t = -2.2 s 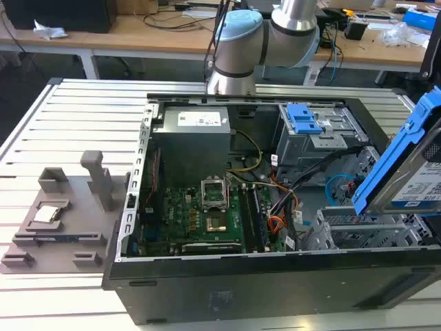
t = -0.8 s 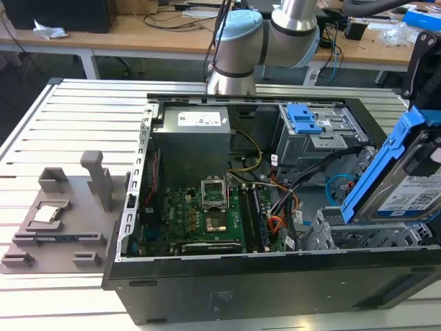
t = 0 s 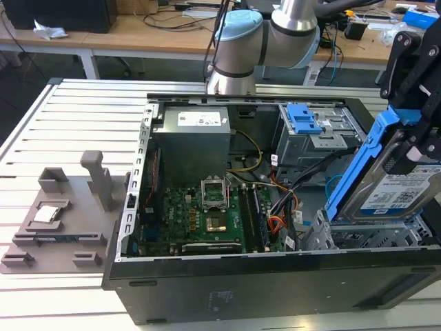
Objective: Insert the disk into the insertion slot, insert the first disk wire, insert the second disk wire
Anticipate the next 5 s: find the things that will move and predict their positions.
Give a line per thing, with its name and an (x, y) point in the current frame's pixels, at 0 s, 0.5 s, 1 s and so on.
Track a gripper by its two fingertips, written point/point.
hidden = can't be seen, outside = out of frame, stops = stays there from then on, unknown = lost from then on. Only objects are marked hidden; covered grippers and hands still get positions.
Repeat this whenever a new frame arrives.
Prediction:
hard disk in blue caddy: (399, 170) (396, 164) (393, 164) (391, 166) (392, 166) (393, 170) (393, 174) (391, 177) (388, 182) (386, 186) (384, 189)
gripper: (380, 148)/(392, 168) (374, 142)/(385, 160) (371, 142)/(382, 161) (369, 146)/(379, 164) (369, 147)/(379, 164) (373, 150)/(383, 167) (370, 155)/(380, 172) (369, 158)/(379, 175) (366, 162)/(376, 179) (363, 167)/(372, 184) (361, 170)/(370, 187)

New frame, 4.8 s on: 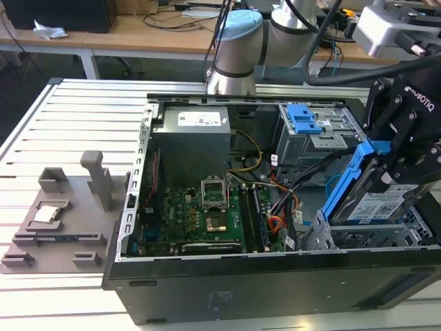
hard disk in blue caddy: (385, 188) (383, 191) (381, 192) (380, 194) (379, 196) (377, 198) (376, 200) (374, 202) (371, 207) (365, 216) (360, 226)
gripper: (362, 169)/(371, 186) (360, 171)/(369, 188) (359, 173)/(368, 190) (358, 175)/(366, 192) (356, 177)/(365, 194) (355, 179)/(363, 196) (354, 181)/(362, 198) (352, 184)/(360, 201) (352, 184)/(360, 201) (351, 182)/(361, 203) (356, 192)/(356, 193)

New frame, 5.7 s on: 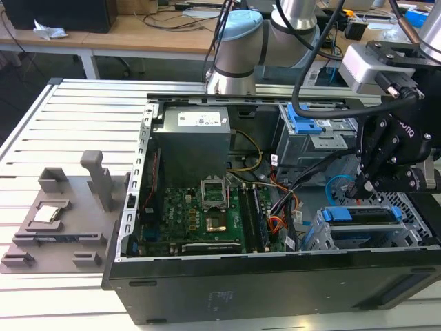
gripper: (356, 192)/(356, 193) (360, 192)/(360, 193) (370, 192)/(370, 193) (383, 190)/(383, 190) (378, 178)/(378, 178) (377, 178)/(378, 179) (373, 171)/(381, 186) (369, 175)/(376, 190) (367, 178)/(374, 191) (369, 183)/(372, 187) (373, 189)/(375, 193)

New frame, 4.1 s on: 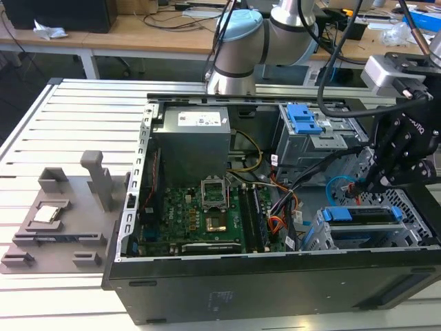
red and black power cable: (356, 190) (355, 192) (356, 195) (358, 197) (360, 198) stops
gripper: (368, 180)/(373, 190) (370, 183)/(372, 187) (374, 191)/(376, 195) (375, 196)/(378, 201) (375, 199)/(377, 204) (376, 200)/(379, 205) stops

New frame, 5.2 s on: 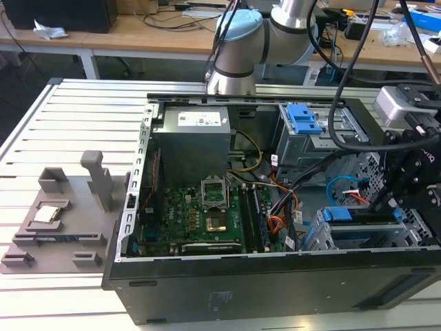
gripper: (377, 204)/(380, 208) (376, 202)/(381, 211) (382, 195)/(386, 204) (388, 186)/(390, 191) (395, 180)/(395, 180) (395, 179)/(395, 180) (395, 179)/(395, 180) (394, 178)/(396, 181) (391, 172)/(400, 187) (389, 173)/(400, 188) (384, 171)/(396, 185)

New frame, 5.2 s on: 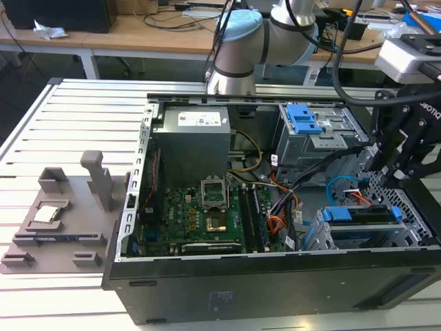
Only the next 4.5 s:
gripper: (373, 168)/(385, 183) (361, 171)/(372, 186) (356, 175)/(367, 189) (355, 177)/(367, 191) (359, 182)/(362, 186) (364, 194)/(367, 198) (361, 198)/(364, 201) (364, 199)/(366, 203) stops

